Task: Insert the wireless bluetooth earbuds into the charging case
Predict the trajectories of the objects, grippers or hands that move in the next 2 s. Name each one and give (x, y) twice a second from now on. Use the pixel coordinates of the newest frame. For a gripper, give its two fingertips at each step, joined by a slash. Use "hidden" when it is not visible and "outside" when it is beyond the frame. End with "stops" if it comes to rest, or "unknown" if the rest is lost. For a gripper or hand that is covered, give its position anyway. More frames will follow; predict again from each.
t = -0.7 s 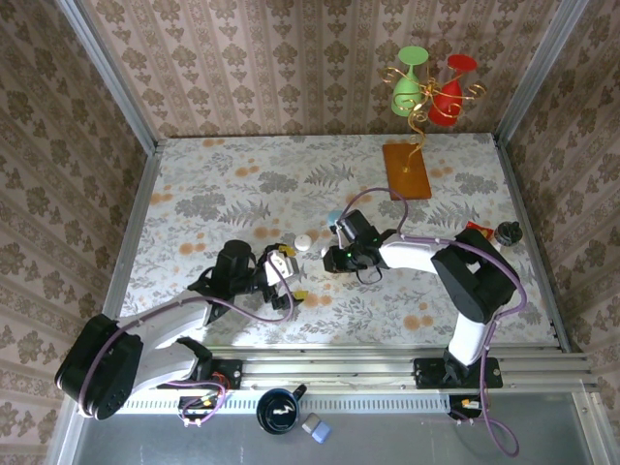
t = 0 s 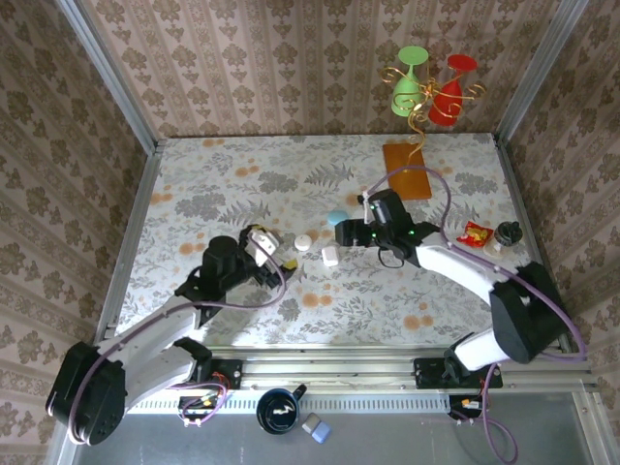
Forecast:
robot's left gripper: (270, 232)/(294, 259) (218, 224)/(251, 239) (198, 226)/(231, 231) (191, 218)/(224, 220) (191, 217)/(224, 218)
robot's right gripper: (339, 232)/(362, 230) (386, 221)/(421, 213) (408, 220)/(443, 218) (412, 217)/(445, 216) (412, 215)/(445, 215)

